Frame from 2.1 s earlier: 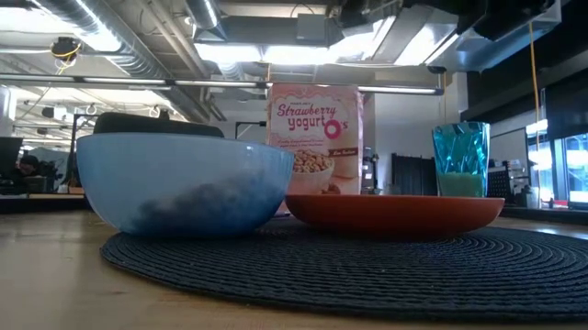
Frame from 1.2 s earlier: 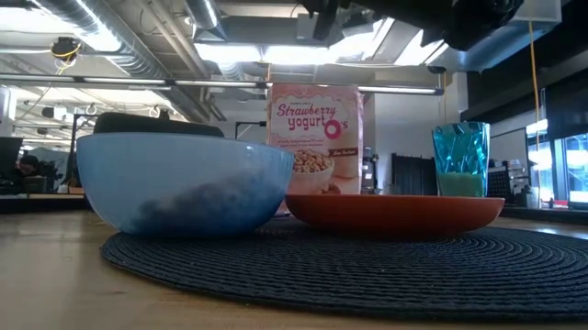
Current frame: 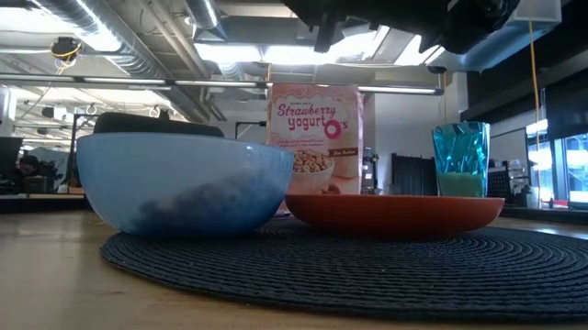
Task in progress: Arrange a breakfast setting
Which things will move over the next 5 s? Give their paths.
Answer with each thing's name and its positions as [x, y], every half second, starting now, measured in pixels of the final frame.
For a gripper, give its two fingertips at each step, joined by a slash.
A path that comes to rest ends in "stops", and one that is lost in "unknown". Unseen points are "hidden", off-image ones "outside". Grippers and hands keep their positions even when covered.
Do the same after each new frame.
red apple: hidden hidden hidden hidden hidden [294, 16] [325, 70] [370, 89] [398, 121] [409, 148] [419, 169]
robot's left gripper: outside outside outside outside outside outside outside [212, 13]/[232, 31] [208, 5]/[231, 25] [208, 15]/[231, 36] [208, 17]/[232, 38]
robot's right gripper: outside outside outside outside outside [285, 46]/[285, 46] [356, 99]/[356, 99] [393, 95]/[393, 95] [399, 100]/[399, 100] [405, 110]/[405, 110] [413, 121]/[411, 120]

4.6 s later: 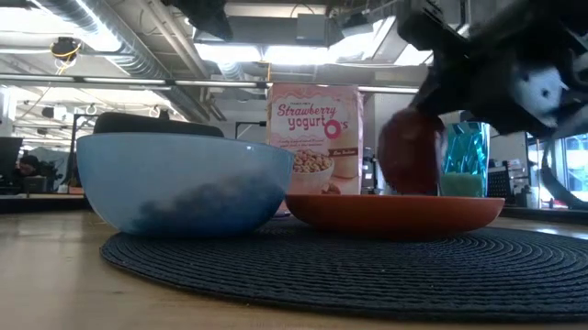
red apple: [412, 153] [421, 173] [428, 177] [433, 182] [428, 191] [424, 192] [424, 192] [424, 192] [423, 192] [421, 192] [417, 190]
robot's left gripper: [208, 18]/[232, 38] [208, 18]/[232, 39] [207, 25]/[233, 45] [208, 25]/[234, 44] [208, 25]/[234, 43] [209, 37]/[235, 54] [223, 96]/[245, 107] [238, 121]/[256, 129] [239, 122]/[257, 131] [230, 130]/[247, 141] [229, 129]/[247, 140]
robot's right gripper: [408, 117]/[408, 117] [415, 128]/[413, 127] [428, 134]/[427, 134] [432, 146]/[430, 145] [431, 136]/[419, 127] [432, 62]/[431, 48] [437, 54]/[442, 56] [405, 94]/[413, 113] [395, 136]/[416, 159] [394, 173]/[420, 191] [393, 181]/[412, 191]

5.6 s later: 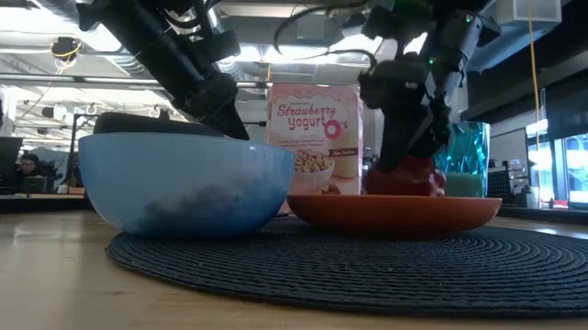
red apple: [404, 184] [363, 111] [365, 93] [413, 124] [426, 140] [416, 158] [417, 175] [425, 182] stops
robot's right gripper: [379, 169]/[394, 181] [348, 91]/[359, 106] [358, 68]/[365, 94] [418, 95]/[416, 111] [423, 122]/[424, 132] [407, 138]/[414, 142] [409, 162]/[418, 162] [409, 167]/[420, 165] [400, 108]/[412, 120] [400, 42]/[431, 56] [376, 18]/[392, 25]

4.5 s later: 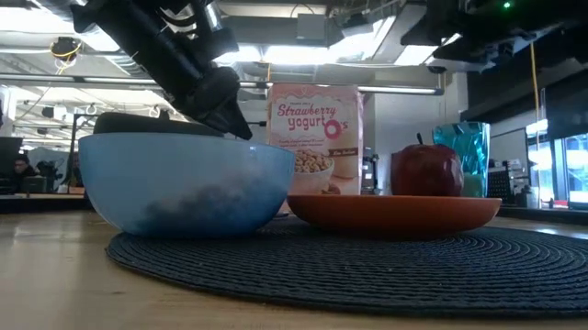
red apple: [426, 182] [426, 182] [426, 182] [426, 182] [426, 182] [426, 182] [430, 182] [435, 182] [447, 181] stops
teal faceted glass: [461, 168] [461, 168] [461, 168] [460, 168] [459, 169] [435, 156] [411, 151] [391, 152] [378, 153] [375, 160] [375, 160]
orange plate: [394, 214] [394, 214] [394, 214] [394, 214] [394, 214] [394, 214] [397, 215] [403, 216] [414, 218] stops
robot's left gripper: [230, 129]/[250, 137] [231, 130]/[249, 137] [231, 130]/[249, 137] [230, 129]/[249, 136] [234, 118]/[252, 126] [292, 45]/[296, 26] [291, 67]/[294, 52] [290, 72]/[292, 59] [289, 78]/[291, 66] [289, 78]/[291, 66] [281, 61]/[283, 44]
robot's right gripper: [400, 42]/[431, 56] [376, 18]/[392, 25] [410, 64]/[432, 73] [445, 118]/[466, 121] [462, 149]/[471, 148] [452, 142]/[453, 142] [404, 116]/[404, 116] [380, 131]/[380, 131] [380, 133]/[381, 133] [376, 133]/[380, 136] [369, 94]/[380, 104]

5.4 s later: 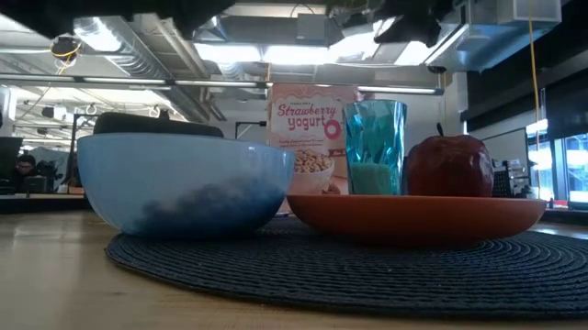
robot's left gripper: outside [207, 3]/outside [180, 4]/[180, 4] [157, 21]/[157, 21] [146, 44]/[146, 44] [146, 62]/[146, 62] [143, 75]/[143, 75] stops
robot's right gripper: [372, 22]/[375, 43] [401, 22]/[400, 23] outside [482, 16]/[482, 16] [479, 35]/[479, 35] [473, 55]/[473, 56] [473, 75]/[473, 75] [473, 83]/[473, 83] stops

